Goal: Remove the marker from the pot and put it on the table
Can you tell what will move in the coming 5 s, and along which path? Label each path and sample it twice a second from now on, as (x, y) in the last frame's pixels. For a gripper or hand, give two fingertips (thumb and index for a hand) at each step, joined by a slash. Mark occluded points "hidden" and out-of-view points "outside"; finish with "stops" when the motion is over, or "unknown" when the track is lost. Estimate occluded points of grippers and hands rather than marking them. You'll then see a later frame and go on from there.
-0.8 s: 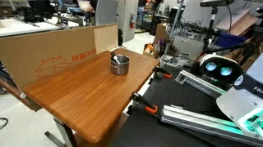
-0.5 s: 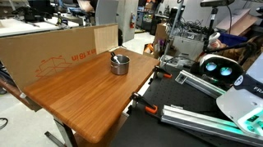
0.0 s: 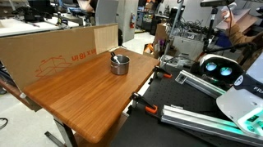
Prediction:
human hand holding controller: (226, 13)/(222, 15) (229, 9)/(225, 12) (226, 16)/(222, 18) (227, 21)/(222, 21) (230, 21)/(225, 20) (234, 23)/(228, 20) (234, 25)/(228, 22) (229, 29)/(223, 27) (223, 33)/(217, 32) stops
gripper: (153, 11)/(144, 7) (153, 11)/(144, 7) (151, 13)/(142, 10) (145, 24)/(137, 28) (138, 28)/(132, 35) (133, 35)/(128, 43) (129, 42)/(124, 49) (123, 43)/(117, 49) (120, 47)/(113, 51) (116, 51)/(110, 56) (113, 54)/(112, 55)

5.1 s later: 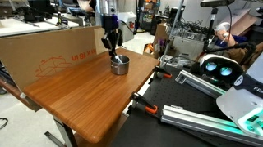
white marker with black cap: (119, 60) (119, 59) (122, 49) (127, 41) (131, 39) (129, 46) (128, 54) (125, 56) stops
human hand holding controller: (224, 34)/(217, 33) (225, 28)/(219, 27) (224, 21)/(219, 22) (219, 25)/(215, 27) (215, 34)/(211, 36) (215, 42)/(211, 44) (215, 50)/(211, 52) (216, 53)/(211, 54) (217, 52)/(212, 53) (216, 42)/(211, 44) outside
gripper: (113, 54)/(112, 55) (114, 53)/(112, 54) (115, 43)/(114, 44) (126, 28)/(124, 28) (126, 30)/(125, 31) (125, 40)/(123, 40) (124, 50)/(122, 50) (120, 52)/(118, 53) (121, 51)/(116, 53) (122, 48)/(113, 53) (121, 39)/(111, 43)

